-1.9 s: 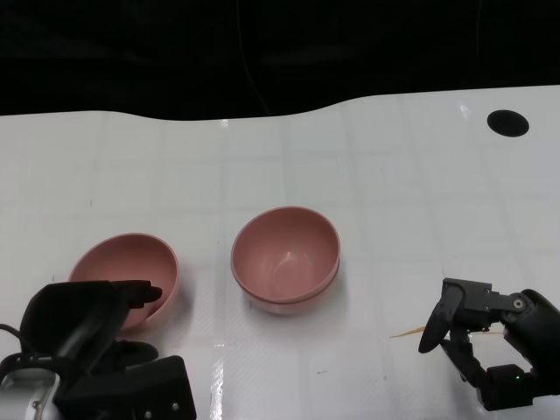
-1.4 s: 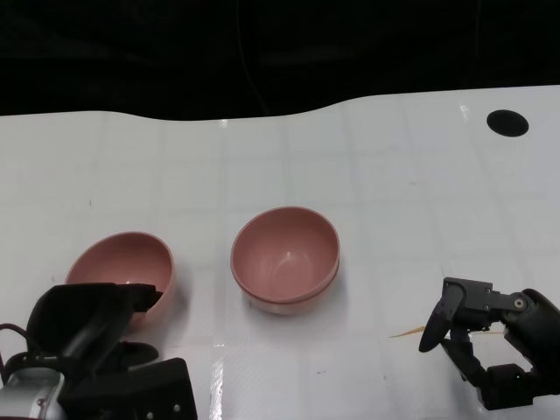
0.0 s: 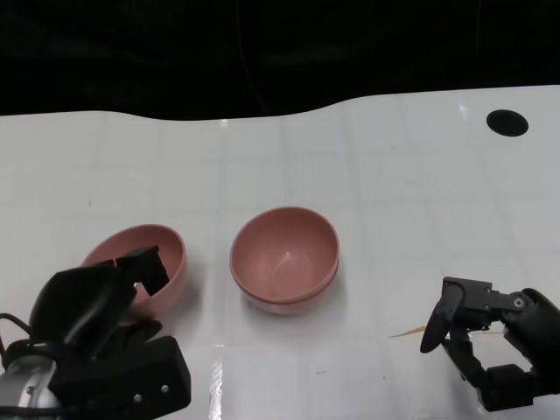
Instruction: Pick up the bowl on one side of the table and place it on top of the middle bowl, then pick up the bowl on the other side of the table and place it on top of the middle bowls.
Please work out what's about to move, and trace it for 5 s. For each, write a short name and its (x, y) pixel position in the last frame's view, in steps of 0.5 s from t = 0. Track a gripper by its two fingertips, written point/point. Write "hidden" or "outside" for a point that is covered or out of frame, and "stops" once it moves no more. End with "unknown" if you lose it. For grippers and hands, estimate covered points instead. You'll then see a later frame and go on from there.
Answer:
pink bowl: (133, 274) (132, 238) (152, 192) (218, 148) (270, 176) (310, 202) (298, 218) (287, 233) (286, 234) (285, 237) (284, 239)
left gripper: (160, 325)/(155, 293) (155, 294)/(152, 259) (167, 255)/(169, 216) (227, 217)/(232, 174) (265, 243)/(280, 208) (294, 267)/(317, 238) (288, 283)/(308, 255) (282, 297)/(299, 270) (281, 298)/(299, 271) (280, 300)/(297, 273) (279, 301)/(296, 274)

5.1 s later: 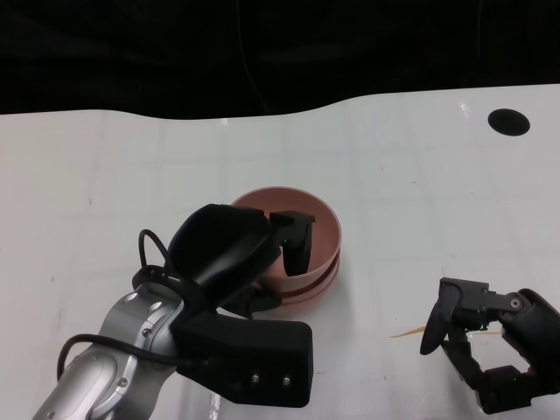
pink bowl: (283, 240) (284, 240) (280, 243) (268, 252) (270, 254) (270, 256) (271, 254) (272, 252) stops
left gripper: (279, 301)/(296, 275) (280, 301)/(296, 275) (277, 302)/(298, 275) (285, 299)/(313, 249) (298, 303)/(311, 246) (297, 315)/(309, 249) (294, 332)/(305, 238) (293, 330)/(299, 226) (293, 315)/(294, 217) (294, 299)/(288, 208) (215, 281)/(226, 262)

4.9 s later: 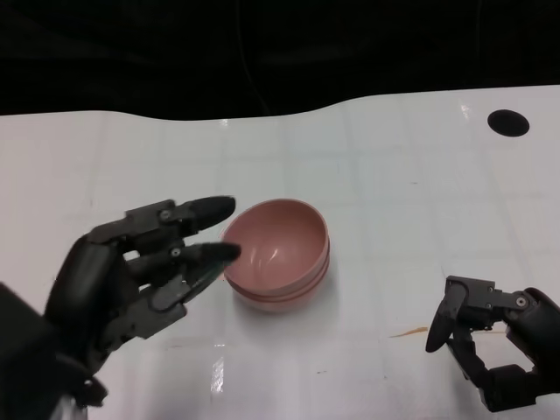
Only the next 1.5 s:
left gripper: (226, 261)/(239, 250) (173, 360)/(175, 310) (145, 402)/(135, 359) (151, 398)/(139, 359)

